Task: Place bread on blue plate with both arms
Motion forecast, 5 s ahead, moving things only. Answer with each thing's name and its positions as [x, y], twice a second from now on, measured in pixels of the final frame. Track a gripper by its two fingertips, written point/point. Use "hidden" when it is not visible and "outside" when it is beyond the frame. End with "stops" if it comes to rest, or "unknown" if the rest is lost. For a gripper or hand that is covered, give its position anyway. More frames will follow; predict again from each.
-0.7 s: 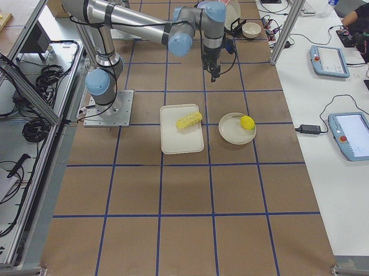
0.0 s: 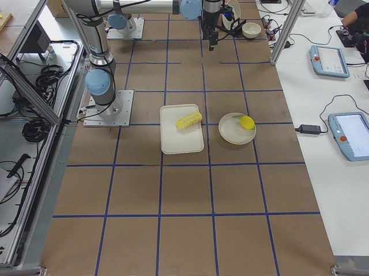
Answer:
yellow ridged bread: [189, 120] [189, 120] [189, 120] [189, 120] [189, 120] [188, 120] [187, 120] [190, 105] [193, 89] [195, 75] [196, 72]
right gripper: [212, 51]/[210, 48] [211, 52]/[210, 50] [209, 69]/[208, 66] [207, 95]/[205, 92] [203, 108]/[201, 105] [199, 114]/[197, 110] [194, 121]/[192, 116] [196, 107]/[194, 102] [198, 90]/[197, 87] [200, 76]/[200, 73] [201, 73]/[200, 69]

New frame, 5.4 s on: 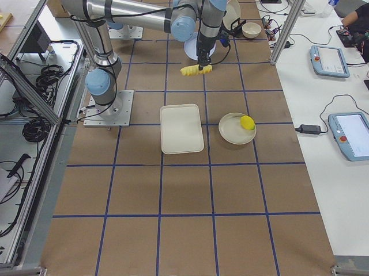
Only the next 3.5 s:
yellow ridged bread: [196, 70] [194, 63] [195, 59] [204, 60] [211, 62] stops
blue plate: [199, 47] [202, 55] [203, 60] stops
right gripper: [201, 70]/[201, 67] [199, 63]/[198, 60] [199, 59]/[198, 56] [206, 60]/[204, 57] [212, 60]/[210, 57] [214, 53]/[212, 50] [213, 53]/[211, 51] [210, 59]/[209, 56]
left gripper: [200, 36]/[200, 39] [202, 45]/[202, 48] [204, 47]/[204, 50] [203, 36]/[203, 38] [203, 26]/[203, 28] outside outside outside

